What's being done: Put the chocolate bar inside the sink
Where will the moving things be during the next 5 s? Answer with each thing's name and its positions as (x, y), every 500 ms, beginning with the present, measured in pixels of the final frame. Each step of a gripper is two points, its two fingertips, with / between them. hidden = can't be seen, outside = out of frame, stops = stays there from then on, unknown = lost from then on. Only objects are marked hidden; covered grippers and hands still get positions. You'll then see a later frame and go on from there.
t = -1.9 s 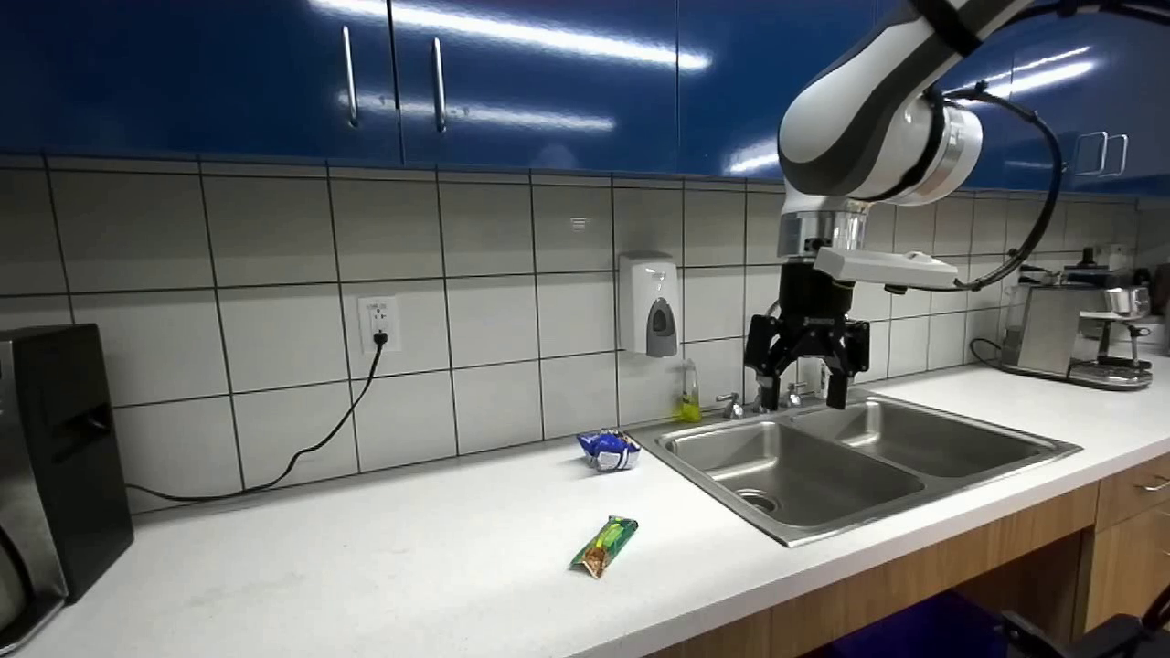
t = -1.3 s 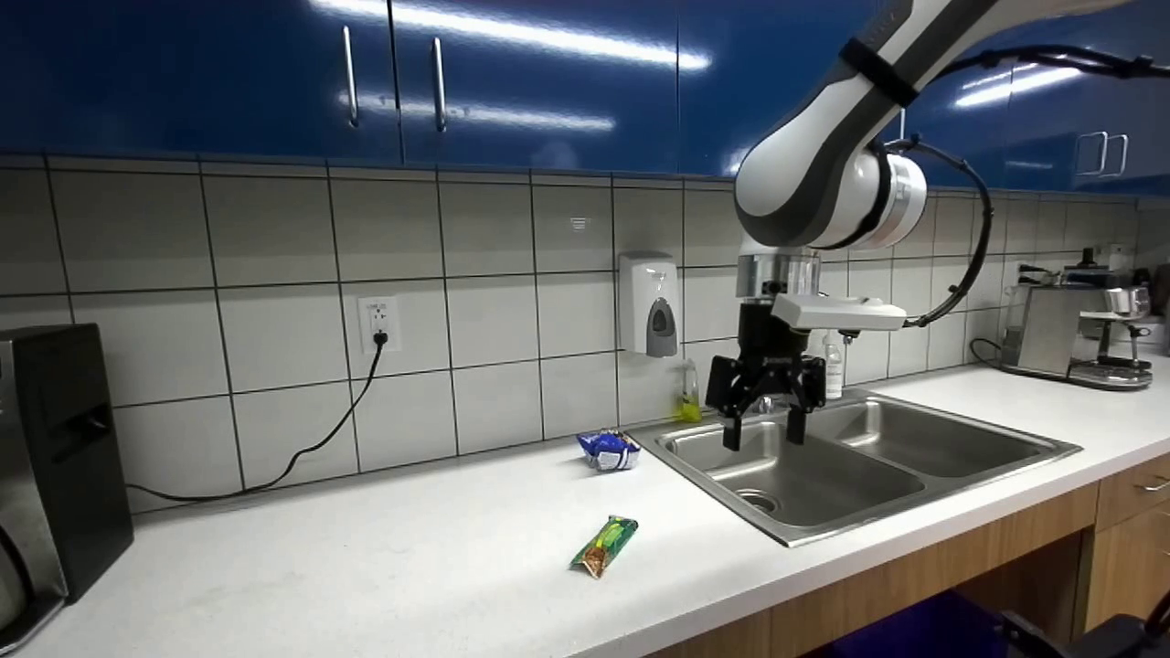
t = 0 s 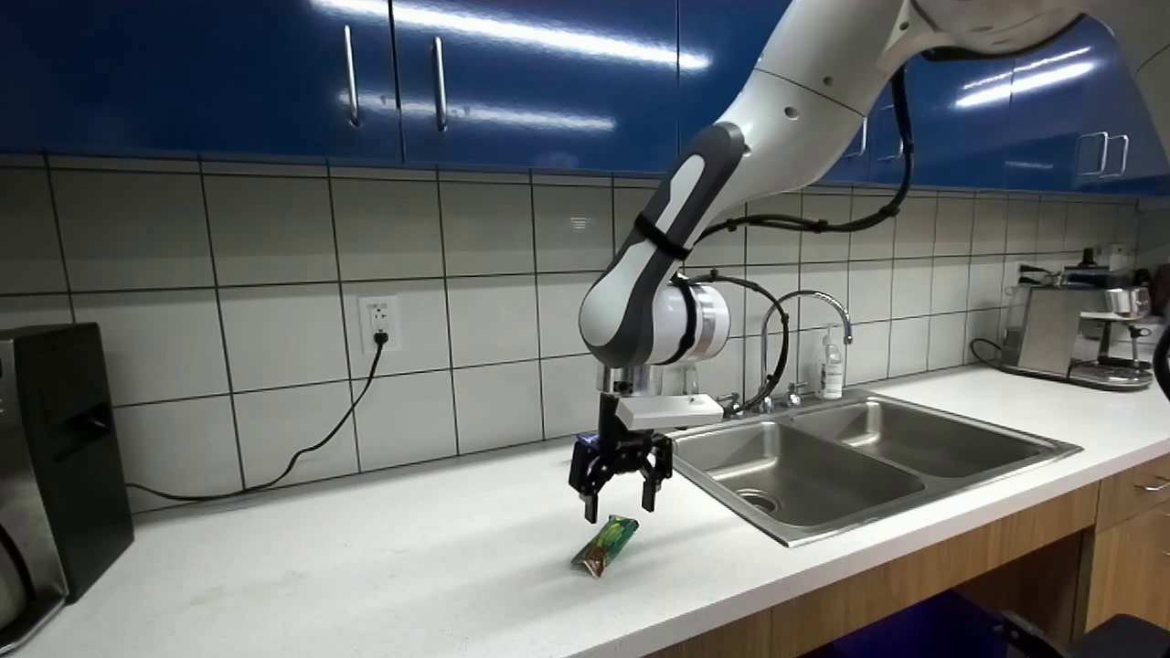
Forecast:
gripper: (645, 508)/(594, 520) (628, 517)/(579, 529) (629, 518)/(580, 531) (629, 519)/(579, 531) (629, 521)/(575, 529) (635, 523)/(577, 529) (637, 528)/(578, 531) (633, 527)/(576, 528) (635, 527)/(579, 526) (642, 534)/(587, 532) (642, 537)/(590, 535)

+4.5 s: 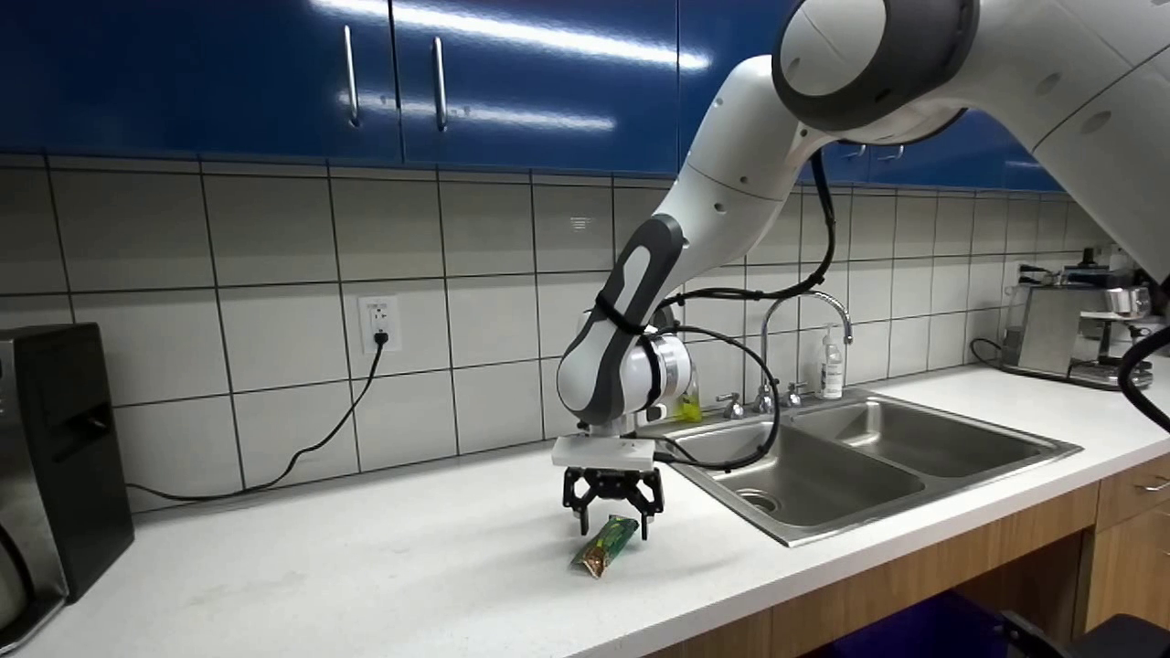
green wrapped snack bar: (605, 545) (605, 545) (610, 547) (609, 547) (603, 514) (608, 484) (640, 470) (679, 461) (706, 458) (733, 453) (753, 448)
gripper: (643, 534)/(588, 532) (641, 538)/(591, 535) (627, 546)/(603, 545) (626, 545)/(602, 544) (618, 514)/(595, 513) (622, 488)/(598, 487) (654, 473)/(631, 472) (694, 467)/(672, 466) (718, 463)/(696, 462) (744, 456)/(723, 455) (767, 449)/(746, 449)

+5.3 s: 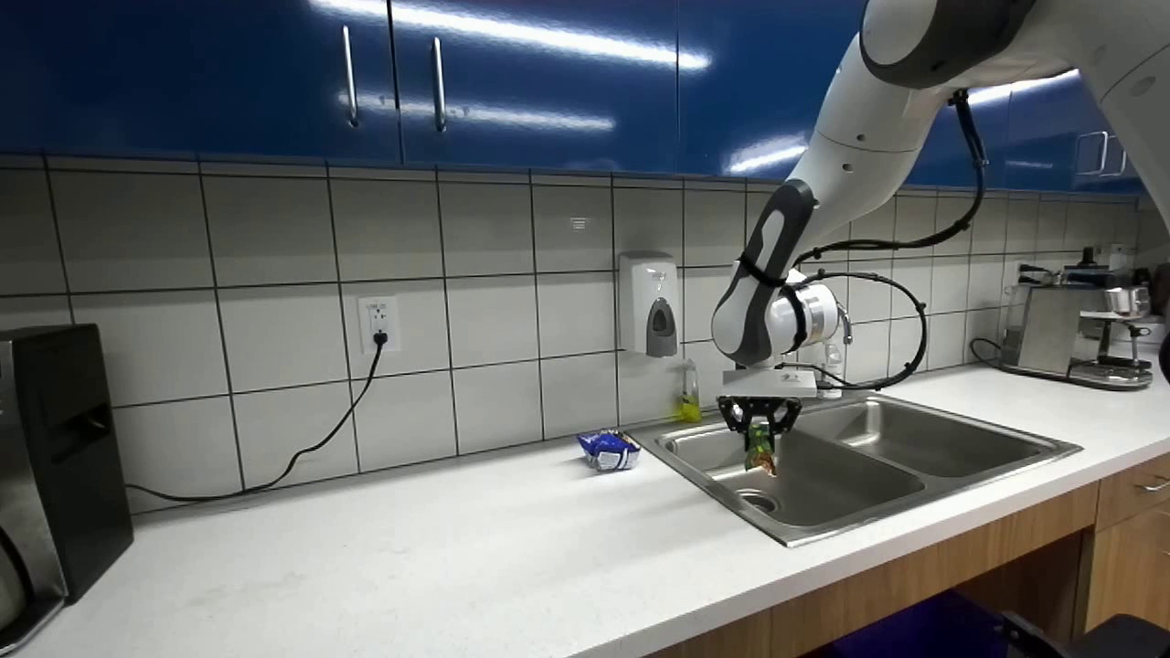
green wrapped snack bar: (760, 446) (761, 446) (768, 451) (778, 462) (787, 474) (794, 493) (797, 509) (795, 520) stops
gripper: (770, 449)/(748, 449) (770, 449)/(748, 449) (778, 453)/(756, 454) (792, 463)/(771, 463) (798, 475)/(778, 474) (808, 495)/(788, 493) (809, 511)/(790, 509) (809, 520)/(788, 519) (818, 512)/(775, 508) (797, 474)/(755, 473) (791, 459)/(749, 461)

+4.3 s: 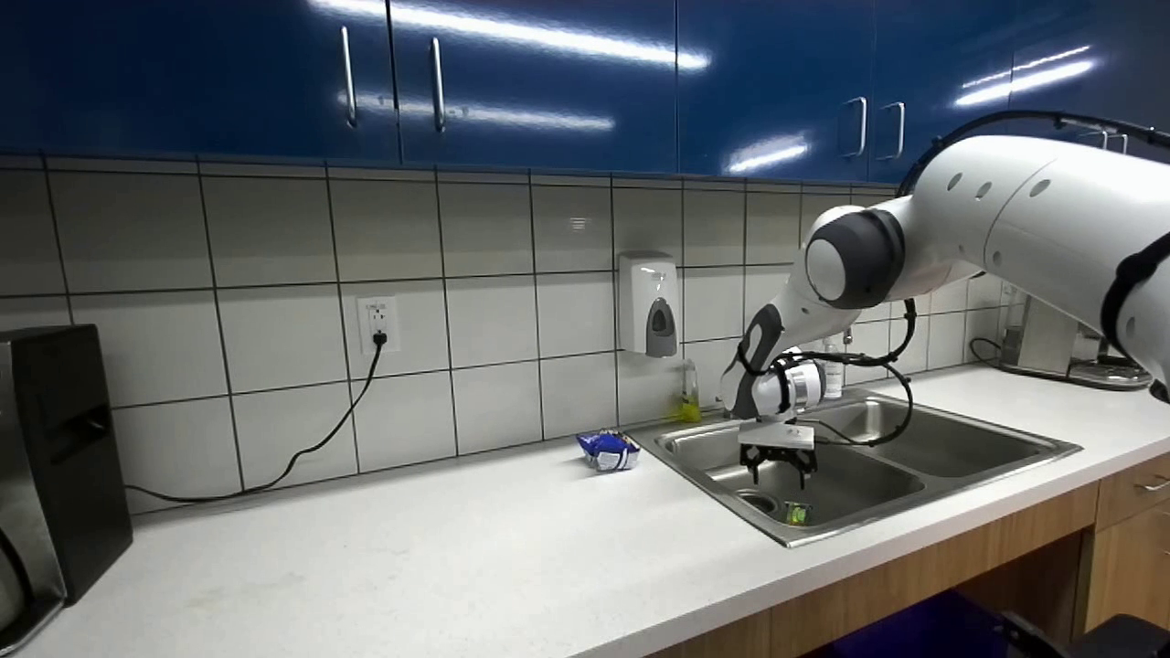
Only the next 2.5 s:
gripper: (802, 486)/(759, 483) (792, 460)/(750, 462) (799, 458)/(755, 461) (823, 455)/(776, 461) (846, 461)/(797, 468) (852, 464)/(802, 471)

